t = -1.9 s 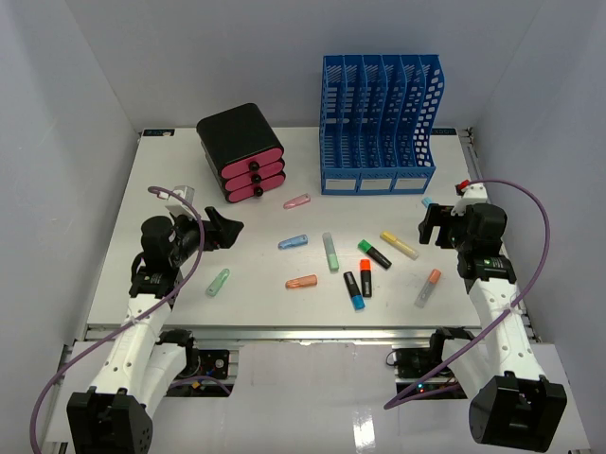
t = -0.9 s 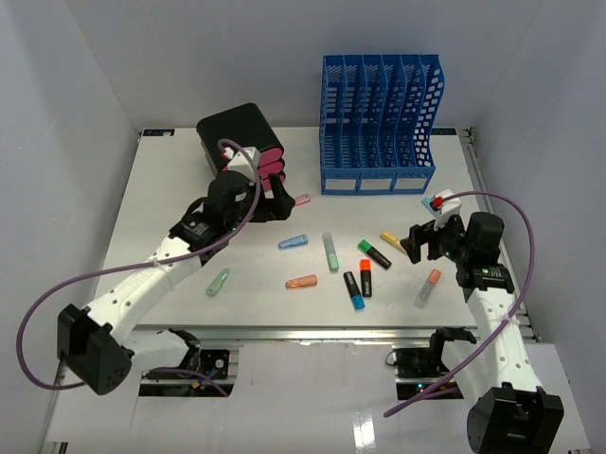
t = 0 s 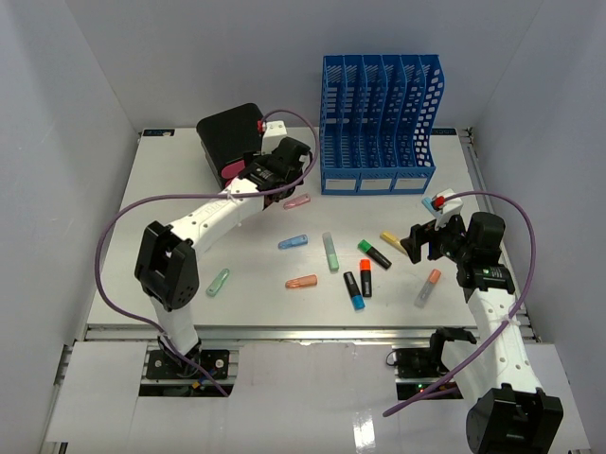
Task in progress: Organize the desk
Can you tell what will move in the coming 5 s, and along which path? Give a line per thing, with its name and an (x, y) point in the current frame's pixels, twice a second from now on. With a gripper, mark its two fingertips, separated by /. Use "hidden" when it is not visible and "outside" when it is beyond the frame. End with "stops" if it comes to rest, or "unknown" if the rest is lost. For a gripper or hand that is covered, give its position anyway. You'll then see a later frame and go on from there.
pink drawer with black knob: (243, 145) (243, 145) (244, 144) (246, 146) (253, 158) (260, 170) (265, 180) (267, 186) stops
robot's left gripper: (255, 177)/(285, 172) (244, 170)/(267, 165) (249, 166)/(259, 164) (259, 180)/(269, 178) (267, 192)/(277, 190) (268, 196)/(279, 194) (267, 198)/(278, 195) (270, 208)/(281, 205) (263, 215)/(291, 207) (272, 215)/(303, 211) (266, 212)/(297, 216)
robot's right gripper: (402, 240)/(427, 228) (401, 242)/(427, 229) (401, 242)/(427, 230) (401, 242)/(426, 230) (401, 242)/(426, 230) (401, 242)/(426, 230) (401, 242)/(426, 230) (401, 242)/(426, 230) (401, 243)/(426, 230) (399, 244)/(423, 231) (371, 265)/(385, 240)

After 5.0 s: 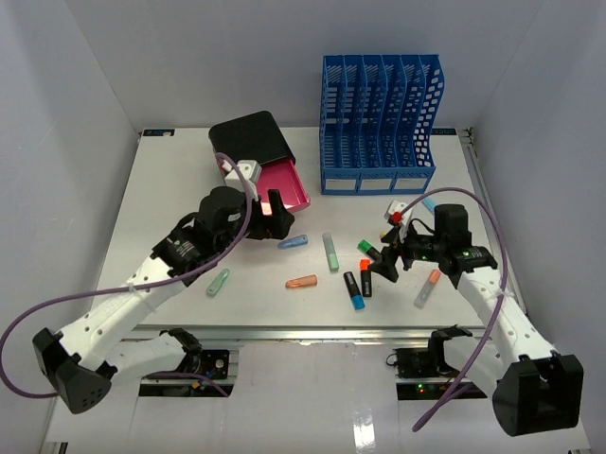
pastel green highlighter: (330, 252) (330, 252) (334, 249) (338, 246) (345, 239) (312, 176) (274, 192) (274, 200) stops
robot's left gripper: (262, 213)/(293, 216) (222, 225)/(253, 222) (204, 238)/(234, 230) (202, 244)/(232, 235) (205, 251)/(234, 241) (219, 262)/(246, 251) (219, 264)/(244, 252) (220, 266)/(245, 254) (244, 263)/(267, 258) (320, 262)/(347, 261) (388, 248)/(412, 242)
robot's right gripper: (369, 265)/(382, 240) (334, 259)/(350, 237) (325, 259)/(346, 245) (332, 250)/(342, 244) (338, 245)/(344, 241) (319, 182)/(322, 175) (270, 194)/(271, 186) (268, 198)/(273, 174) (328, 176)/(338, 150) (417, 228)/(437, 217) (434, 236)/(457, 228)

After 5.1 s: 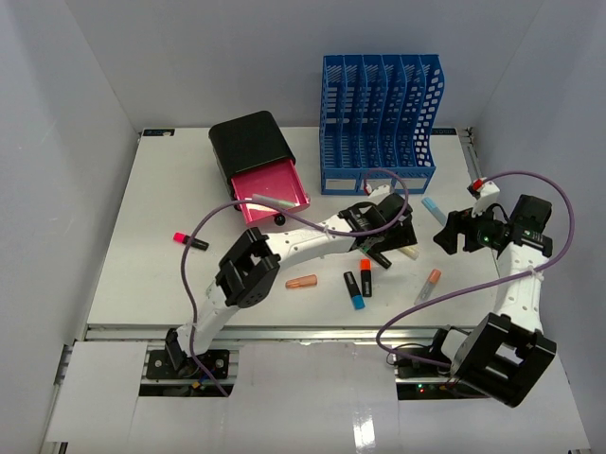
pastel yellow highlighter: (400, 245) (400, 245) (400, 245) (400, 245) (399, 246) (386, 233) (318, 184) (273, 182) (277, 193) stops
robot's left gripper: (392, 246)/(415, 241) (387, 239)/(412, 233) (353, 202)/(384, 196) (292, 216)/(321, 218) (259, 238)/(283, 237) (253, 241)/(277, 239) (232, 240)/(247, 236) (232, 246)/(246, 241) (240, 247)/(257, 243) (256, 256)/(277, 255) (255, 260)/(275, 260)
robot's right gripper: (435, 237)/(457, 229) (430, 247)/(449, 235) (404, 263)/(417, 239) (397, 251)/(410, 233) (393, 249)/(399, 241) (394, 245)/(398, 239) (315, 178)/(316, 170) (272, 185)/(273, 178) (277, 189)/(282, 167) (397, 252)/(392, 226) (437, 310)/(428, 285)

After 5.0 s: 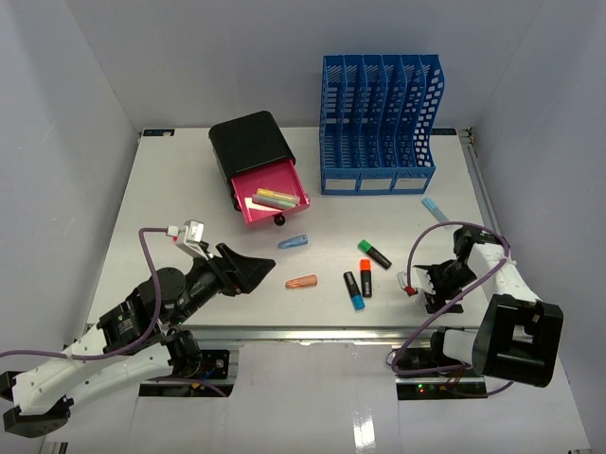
translucent highlighter with orange cap: (428, 288) (428, 288) (427, 286) (413, 266) (322, 202) (282, 182) (284, 189) stops
robot's left gripper: (255, 260)/(274, 260) (255, 263)/(275, 262) (258, 264)/(277, 262) (256, 263)/(276, 261) (250, 257)/(267, 256) (247, 256)/(263, 255) (247, 256)/(263, 254) (255, 257)/(274, 257) (255, 264)/(273, 265) stops
robot's right gripper: (436, 313)/(427, 288) (432, 302)/(424, 277) (429, 292)/(424, 280) (413, 272)/(410, 265) (308, 197)/(309, 189) (271, 182)/(273, 176) (273, 191)/(283, 169) (394, 170)/(415, 155) (426, 221)/(448, 212) (432, 214)/(448, 207) (430, 217)/(444, 212)

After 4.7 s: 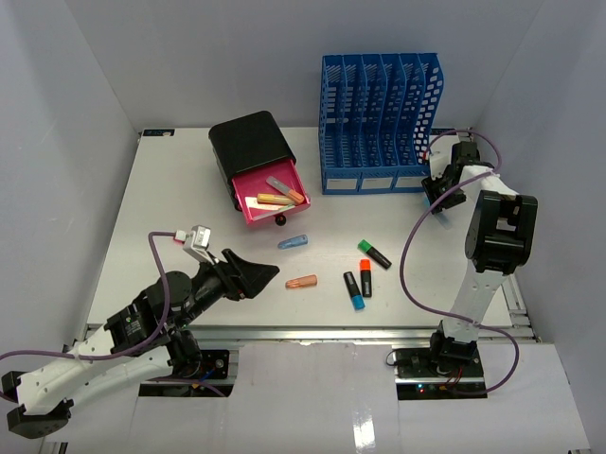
pastel blue highlighter: (437, 212) (437, 212) (437, 212) (437, 212) (436, 213) (431, 212) (386, 206) (307, 183) hidden hidden hidden
robot's left gripper: (259, 267)/(278, 267) (259, 266)/(277, 266) (258, 266)/(275, 266) (256, 266)/(272, 266) (252, 265)/(266, 266) (251, 266)/(265, 266) (250, 264)/(265, 265) (247, 257)/(262, 258) (243, 258)/(256, 258) (235, 258)/(247, 259) (234, 260)/(246, 260)
robot's right gripper: (433, 213)/(445, 208) (431, 219)/(446, 213) (434, 221)/(450, 217) (441, 220)/(452, 217) (441, 228)/(451, 225) (441, 231)/(447, 229) (415, 225)/(421, 222) (318, 189)/(321, 182) (293, 184)/(295, 177) (283, 182)/(283, 175) (284, 181)/(284, 168)

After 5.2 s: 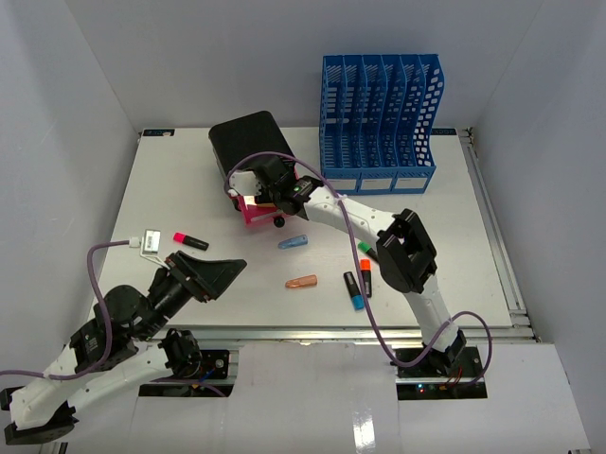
pink drawer with black knob: (268, 191) (268, 191) (268, 191) (268, 191) (266, 188) (256, 164) (251, 147) stops
pastel green highlighter: (274, 213) (274, 213) (274, 213) (274, 213) (272, 210) (266, 185) hidden hidden hidden hidden hidden
pastel yellow highlighter: (277, 202) (277, 202) (277, 202) (277, 202) (275, 200) (268, 181) hidden hidden hidden hidden hidden
translucent highlighter with orange cap: hidden (285, 195) (285, 195) (285, 195) (282, 193) (272, 173) hidden hidden hidden hidden hidden
pastel blue highlighter: hidden (267, 179) (267, 179) (267, 179) (266, 177) (260, 166) hidden hidden hidden hidden hidden
robot's left gripper: (235, 260)/(246, 260) (255, 260)/(274, 261) (296, 257)/(296, 257) (286, 245)/(286, 245) (278, 226)/(281, 236) (272, 200)/(279, 221) (261, 178)/(272, 199) (260, 166)/(276, 188) (248, 179)/(277, 185) (250, 192)/(274, 183) (256, 186)/(277, 178)
robot's right gripper: (284, 183)/(284, 164) (289, 165)/(293, 150) (350, 239)/(350, 239) (360, 249)/(360, 249) (361, 248)/(361, 248) (363, 248)/(363, 248) (365, 248)/(365, 248) stops

